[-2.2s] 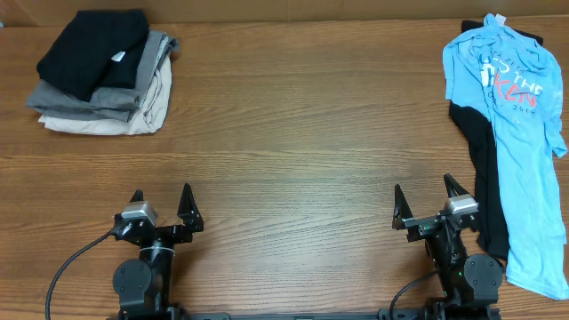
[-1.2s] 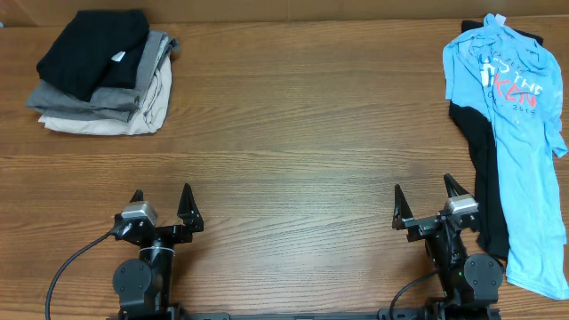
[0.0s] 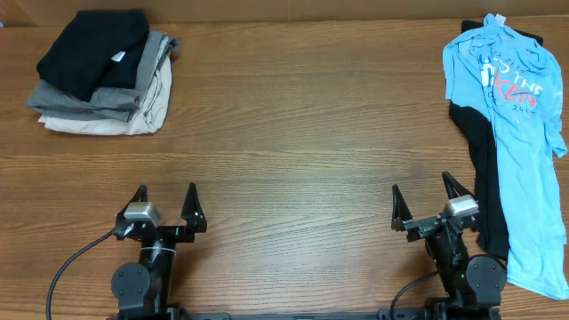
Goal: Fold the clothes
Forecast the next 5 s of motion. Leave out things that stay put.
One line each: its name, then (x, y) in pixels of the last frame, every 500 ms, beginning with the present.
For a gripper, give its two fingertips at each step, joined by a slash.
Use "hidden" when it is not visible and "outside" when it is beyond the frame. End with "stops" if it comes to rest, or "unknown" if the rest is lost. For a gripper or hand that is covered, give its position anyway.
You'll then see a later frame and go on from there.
light blue printed T-shirt: (518, 140) (518, 140) (518, 140) (518, 140) (518, 140) (518, 140) (518, 140) (518, 140) (521, 148) (503, 144) (471, 147)
black garment with white logo: (496, 133) (496, 133) (496, 133) (496, 133) (496, 133) (496, 133) (496, 133) (496, 133) (491, 133) (480, 135) (479, 137)
robot's left gripper: (147, 187)/(192, 185) (137, 174)/(189, 175) (139, 128)/(188, 126) (168, 114)/(207, 111) (170, 114)/(204, 112) (181, 114)/(213, 114) (184, 115)/(216, 115) (185, 110)/(215, 111) (186, 106)/(212, 106) (163, 79)/(196, 80) (117, 47)/(156, 46)
robot's right gripper: (396, 185)/(443, 172) (411, 147)/(463, 134) (398, 93)/(444, 87) (413, 50)/(458, 50) (445, 78)/(478, 84) (448, 82)/(474, 87) (453, 85)/(466, 88) (463, 88)/(463, 88) (476, 59)/(476, 59) (453, 42)/(453, 42) (341, 81)/(341, 81)

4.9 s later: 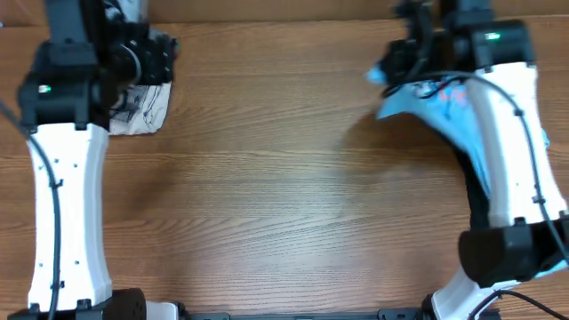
light blue printed T-shirt: (485, 142) (413, 165) (356, 184) (356, 184) (356, 184) (358, 183) (360, 182) (362, 182) (365, 181) (353, 172) (310, 143)
black garment with white logo: (483, 138) (464, 133) (449, 129) (449, 129) (454, 129) (477, 132) (500, 135) (506, 137) (506, 138) (506, 141) (503, 142)
robot's left gripper: (135, 51)/(171, 51) (85, 55)/(128, 50) (68, 59)/(114, 52) (132, 53)/(172, 53) (240, 67)/(268, 75) (290, 76)/(320, 93) (311, 81)/(340, 105) (352, 83)/(376, 113) (359, 101)/(371, 122) (332, 98)/(333, 98) (218, 48)/(218, 49)
robot's right gripper: (379, 67)/(379, 67) (244, 152)/(245, 151) (197, 224)/(214, 200) (416, 66)/(456, 78) (452, 91)/(480, 107) (450, 97)/(475, 113) (518, 107)/(536, 135) (542, 108)/(560, 140) (535, 76)/(558, 106) (511, 67)/(535, 95) (438, 63)/(466, 83)

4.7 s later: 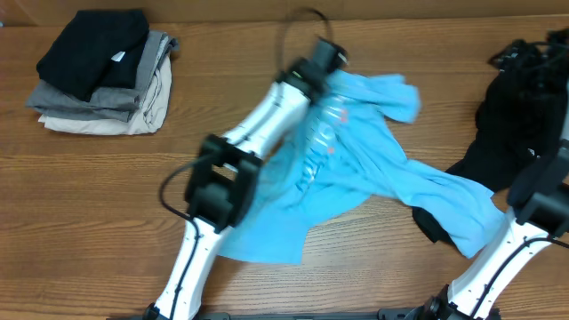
light blue printed T-shirt: (345, 167) (286, 127) (286, 127) (286, 127) (286, 127) (286, 127) (286, 127) (285, 127) (289, 119) (294, 113) (297, 112)
robot's left gripper: (293, 71)/(294, 71) (207, 49)/(207, 49) (204, 58)/(235, 67) (208, 51)/(255, 68) (209, 113)/(257, 127) (232, 184)/(261, 186) (233, 227)/(258, 224) (242, 225)/(242, 225) (228, 173)/(228, 173) (206, 135)/(206, 135) (198, 132)/(198, 132)
robot's right gripper: (484, 60)/(509, 85) (415, 73)/(446, 90) (416, 85)/(448, 101) (455, 71)/(500, 90) (467, 120)/(519, 141) (425, 135)/(465, 155) (420, 135)/(457, 156) (420, 134)/(457, 154) (413, 140)/(448, 160) (409, 141)/(438, 158) (409, 150)/(428, 160)

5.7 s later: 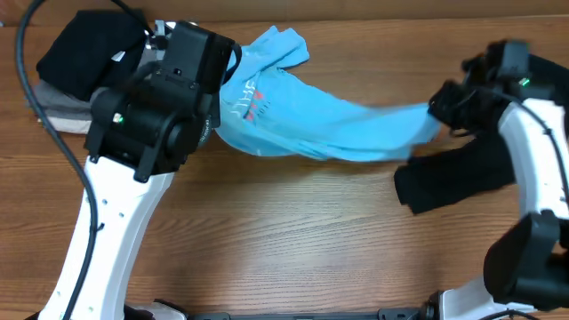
light blue printed T-shirt: (300, 111) (303, 128) (300, 140) (287, 134) (289, 133) (289, 133) (289, 133) (289, 133) (290, 133) (297, 117) (309, 114)
robot's left gripper: (178, 94)/(178, 94) (152, 97)/(152, 97) (131, 100)/(131, 100) (186, 75)/(186, 75) (177, 70)/(177, 70) (191, 75)/(191, 75) (200, 76)/(200, 76) (203, 73)/(203, 73) (203, 73)/(204, 73) (183, 42)/(183, 42) (26, 16)/(26, 16)
robot's right gripper: (428, 114)/(429, 114) (461, 101)/(461, 101) (451, 92)/(451, 92) (416, 63)/(443, 77) (397, 104)/(423, 118) (375, 138)/(398, 148) (362, 143)/(386, 150) (359, 151)/(376, 155) (368, 161)/(368, 161) (436, 104)/(436, 104) outside

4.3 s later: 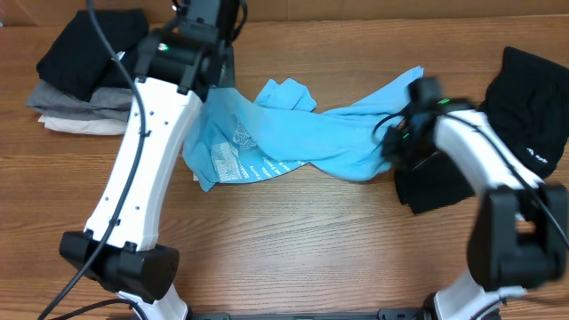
light blue printed T-shirt: (291, 134) (307, 92) (311, 147) (311, 143) (311, 139) (311, 137) (311, 135) (309, 143) (305, 147) stops
robot's left gripper: (198, 66)/(198, 66) (125, 11)/(126, 11) outside outside (59, 12)/(59, 12) outside (168, 41)/(168, 41) (177, 80)/(177, 80) (180, 91)/(183, 92) (162, 104)/(205, 107) (147, 52)/(199, 52)
robot's right gripper: (389, 158)/(389, 158) (523, 65)/(523, 65) outside outside (565, 58)/(565, 59) (486, 20)/(486, 20) (467, 47)/(468, 47) (463, 86)/(463, 86) (448, 115)/(451, 117) (435, 122)/(454, 132) (471, 72)/(503, 90)

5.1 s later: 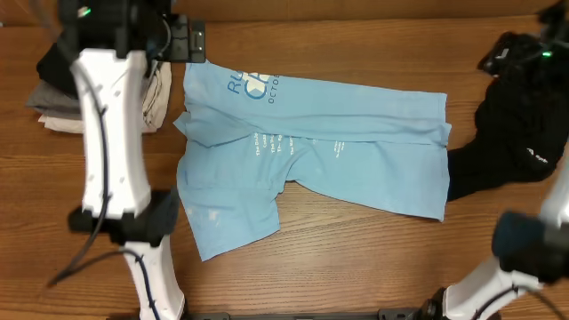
light blue printed T-shirt: (304, 148) (304, 148) (304, 148) (304, 148) (304, 148) (304, 147) (311, 140) (312, 139) (314, 141) (316, 143) (317, 145)
robot's left gripper: (141, 45)/(197, 44) (116, 90)/(180, 81) (181, 185)/(229, 177) (212, 245)/(255, 239) (210, 251)/(247, 241) (228, 246)/(228, 246) (223, 194)/(223, 194) (207, 189)/(208, 189) (207, 189)/(208, 189) (206, 189)/(206, 189) (180, 184)/(181, 184)
robot's right gripper: (484, 66)/(519, 85) (491, 113)/(544, 137) (448, 164)/(491, 188) (433, 177)/(473, 201) (434, 175)/(473, 199) (435, 179)/(468, 199) (425, 198)/(452, 220) (424, 204)/(443, 221) (421, 212)/(438, 229) (436, 220)/(437, 221) (459, 210)/(460, 210)

